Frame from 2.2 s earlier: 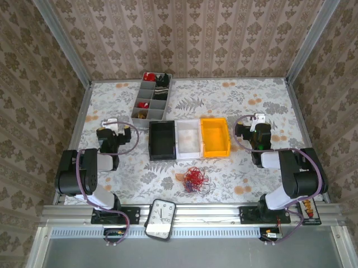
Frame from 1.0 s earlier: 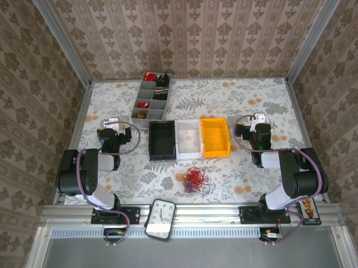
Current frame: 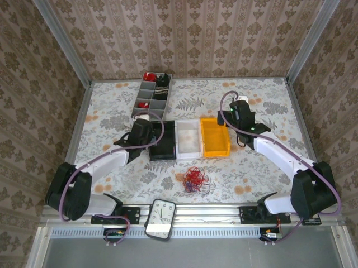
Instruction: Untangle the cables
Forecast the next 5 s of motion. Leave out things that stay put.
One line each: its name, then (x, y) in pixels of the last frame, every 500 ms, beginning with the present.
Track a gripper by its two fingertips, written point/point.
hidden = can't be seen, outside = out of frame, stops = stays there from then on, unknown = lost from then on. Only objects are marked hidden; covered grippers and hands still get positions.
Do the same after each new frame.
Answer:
black bin: (162, 140) (172, 141) (183, 130) (187, 116) stops
white bin: (189, 139) (198, 144) (209, 133) (212, 117) stops
yellow bin: (215, 137) (225, 146) (235, 137) (237, 119) (237, 116) stops
red cable: (196, 177) (196, 177) (196, 177) (196, 177) (196, 177) (197, 173) (201, 162) (206, 153) (217, 145) (230, 137) (242, 134)
red cable: (196, 178) (196, 178) (196, 178) (196, 178) (196, 178) (197, 174) (200, 164) (206, 155) (213, 148) (221, 140) (223, 138)
red cable: (194, 176) (194, 176) (194, 176) (194, 176) (194, 176) (195, 173) (198, 163) (204, 155) (211, 148) (219, 141) (220, 139)
red cable: (192, 181) (192, 181) (192, 181) (192, 181) (192, 181) (193, 179) (195, 169) (198, 161) (197, 158) (192, 156) (184, 154)
orange cable: (189, 178) (189, 178) (189, 178) (189, 178) (189, 178) (190, 176) (194, 166) (199, 157) (201, 152) (201, 147) (195, 144)
blue cable: (190, 186) (190, 186) (190, 186) (190, 186) (190, 186) (190, 184) (193, 173) (198, 165) (196, 163) (190, 162) (181, 160)
thin black cable: (202, 188) (202, 188) (202, 188) (202, 188) (202, 188) (203, 185) (206, 178) (207, 174) (204, 172) (197, 170) (189, 167)
robot's left gripper: (143, 133)/(157, 133) (159, 141)/(161, 141) (173, 129)/(175, 129) (172, 112)/(179, 111) (159, 115)/(173, 113) (160, 135)/(175, 138) (177, 142)/(191, 151) (194, 149)/(203, 158) (199, 154)/(200, 154) (192, 152)/(193, 152) (181, 150)/(181, 150)
robot's right gripper: (223, 114)/(244, 115) (223, 113)/(244, 114) (220, 116)/(240, 117) (200, 143)/(214, 135) (196, 175)/(204, 164) (199, 174)/(199, 173) (205, 151)/(206, 150) (209, 142)/(209, 142) (214, 134)/(215, 135) (246, 120)/(247, 120) (270, 127)/(270, 127)

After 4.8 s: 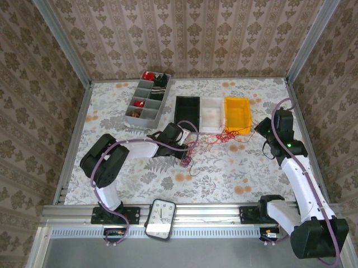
red cable: (238, 133) (248, 137) (281, 142) (267, 142) (247, 106) (243, 111) (241, 112) (238, 113) stops
red cable: (225, 136) (218, 142) (190, 139) (187, 141) (187, 142) (187, 141) (187, 141) (187, 141) (187, 141) stops
red cable: (223, 136) (215, 142) (186, 139) (185, 140) (186, 141) (186, 141) (186, 140) (186, 140) (186, 140) (184, 140) (182, 138)
red cable: (189, 155) (177, 152) (162, 149) (178, 158) (182, 157) (181, 154) (180, 154) (180, 153) (180, 153) (174, 158) (171, 156)
orange cable: (200, 143) (187, 145) (168, 139) (179, 144) (181, 145) (181, 144) (180, 144) (180, 143) (180, 143) (177, 145) (175, 143)
blue cable: (186, 161) (175, 158) (162, 153) (176, 164) (181, 162) (180, 160) (180, 159) (179, 158) (179, 158) (173, 164) (170, 161)
thin black cable: (193, 169) (183, 164) (171, 159) (182, 173) (185, 171) (186, 168) (186, 168) (186, 167) (186, 167) (181, 173) (178, 171)
robot's left gripper: (185, 151)/(185, 151) (172, 148)/(172, 148) (154, 146)/(155, 146) (175, 153)/(175, 153) (181, 150)/(182, 150) (181, 146)/(181, 146) (181, 144)/(181, 145) (182, 145)/(182, 145) (182, 146)/(182, 146) (176, 154)/(176, 154) (173, 150)/(173, 150)
robot's right gripper: (265, 123)/(265, 123) (281, 133)/(281, 134) (294, 136)/(294, 137) (276, 118)/(276, 119) (262, 84)/(263, 85) (251, 90)/(251, 90) (243, 99)/(244, 99) (237, 106)/(245, 110) (218, 107)/(227, 109) (188, 140)/(195, 138) (191, 142)/(191, 142)

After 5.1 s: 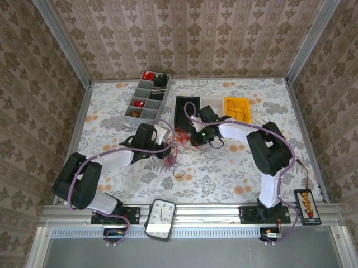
red cable: (185, 138) (224, 133) (233, 127) (212, 138) (206, 140) (206, 140) (215, 138) (235, 128) (240, 114) (239, 110) (237, 113)
red cable: (182, 138) (220, 133) (230, 127) (209, 138) (203, 141) (203, 141) (200, 142) (195, 143) stops
red cable: (171, 155) (163, 148) (175, 152) (179, 153) stops
orange cable: (175, 142) (172, 137) (180, 141) (184, 146) stops
blue cable: (169, 161) (162, 153) (173, 159) (178, 158) stops
thin black cable: (178, 170) (168, 161) (176, 168) (183, 168) stops
robot's left gripper: (170, 149)/(171, 149) (156, 144)/(156, 144) (167, 147)/(178, 150) (180, 133)/(190, 139) (198, 130)/(202, 133) (202, 135)/(204, 137) (199, 132)/(199, 132) (184, 124)/(184, 124) (183, 122)/(183, 122) stops
robot's right gripper: (192, 142)/(192, 142) (229, 136)/(229, 136) (236, 132)/(237, 132) (215, 142)/(215, 142) (211, 144)/(212, 144) (211, 144)/(212, 144) (217, 141)/(217, 141) (250, 138)/(250, 138) (255, 119)/(256, 120) (255, 114)/(255, 114) (242, 114)/(242, 114)

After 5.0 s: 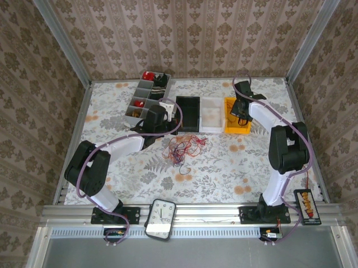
red cable: (195, 143) (195, 143) (195, 143) (195, 143) (200, 143) (206, 142) (225, 134) (240, 121) (239, 116) stops
orange cable: (182, 147) (182, 147) (182, 147) (182, 147) (185, 147) (189, 148) (195, 146) stops
robot's left gripper: (180, 122)/(180, 122) (181, 123)/(181, 123) (182, 125)/(182, 125) (183, 139)/(185, 140) (184, 145)/(187, 146) (184, 148)/(186, 149) (186, 149)/(186, 149) (187, 149)/(187, 149) (185, 141)/(190, 143) (171, 132)/(179, 134) (165, 138)/(172, 138)
robot's right gripper: (241, 114)/(242, 114) (236, 108)/(244, 111) (227, 111)/(235, 113) (199, 132)/(207, 131) (194, 139)/(201, 137) (202, 141)/(202, 141) (227, 133)/(228, 133) (241, 120)/(241, 120) (236, 102)/(242, 106) (190, 137)/(197, 135) (185, 150)/(190, 147)

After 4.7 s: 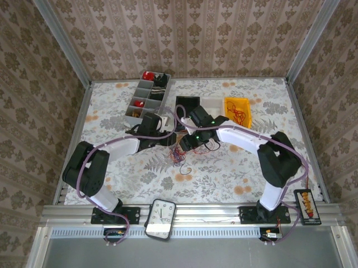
red cable: (180, 150) (180, 150) (182, 150) (186, 150) (198, 149) (202, 149) (206, 147) (220, 149) stops
orange cable: (196, 145) (196, 145) (196, 145) (196, 145) (202, 146) (205, 146) (209, 145) (217, 145) (219, 145) (220, 145) (222, 146)
blue cable: (178, 156) (178, 156) (178, 157) (182, 158) (192, 158) (195, 158) (198, 157) (193, 152) stops
thin black cable: (185, 168) (185, 168) (185, 168) (186, 169) (196, 170) (199, 170) (204, 168) (204, 159) (203, 156) stops
robot's left gripper: (167, 136)/(174, 138) (166, 139)/(173, 139) (170, 142)/(176, 143) (173, 144)/(178, 145) (177, 144)/(182, 146) (187, 149)/(197, 155) (193, 151)/(194, 152) (182, 148)/(183, 148) stops
robot's right gripper: (183, 146)/(189, 143) (185, 151)/(191, 149) (186, 145)/(192, 143) (188, 144)/(189, 144) (206, 145)/(206, 145) (206, 145)/(207, 145) (211, 141)/(211, 141) (228, 145)/(228, 145) (231, 142)/(239, 145) (209, 150)/(215, 149) (210, 154)/(215, 154)

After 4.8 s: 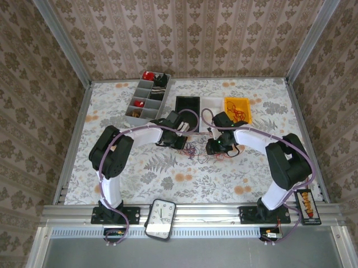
red cable: (220, 152) (219, 151) (217, 138) (225, 115) (242, 114) (239, 114) (236, 114) stops
orange cable: (222, 146) (222, 146) (215, 137) (200, 128) (195, 135) (195, 135) (195, 135) (194, 136) (192, 138) (192, 138) (193, 135)
blue cable: (191, 151) (191, 151) (187, 149) (175, 145) (167, 145) (170, 146) (172, 148) (170, 149) (164, 153) (164, 152) (161, 150)
thin black cable: (202, 156) (202, 156) (196, 154) (183, 148) (175, 146) (178, 149) (181, 152) (179, 153) (174, 155) (173, 156) (169, 154)
robot's left gripper: (182, 146)/(182, 146) (182, 146)/(182, 146) (178, 143)/(178, 144) (158, 141)/(158, 141) (149, 145)/(150, 145) (159, 144)/(159, 144) (159, 143)/(159, 143) (163, 143)/(163, 143) (153, 147)/(153, 147) (153, 146)/(153, 146) (148, 145)/(148, 145)
robot's right gripper: (209, 152)/(214, 151) (211, 154)/(214, 154) (205, 137)/(206, 137) (229, 109)/(229, 109) (248, 106)/(248, 106) (236, 104)/(236, 105) (232, 104)/(238, 108) (197, 124)/(205, 123) (188, 141)/(195, 139) (191, 148)/(194, 146) (224, 114)/(224, 114)

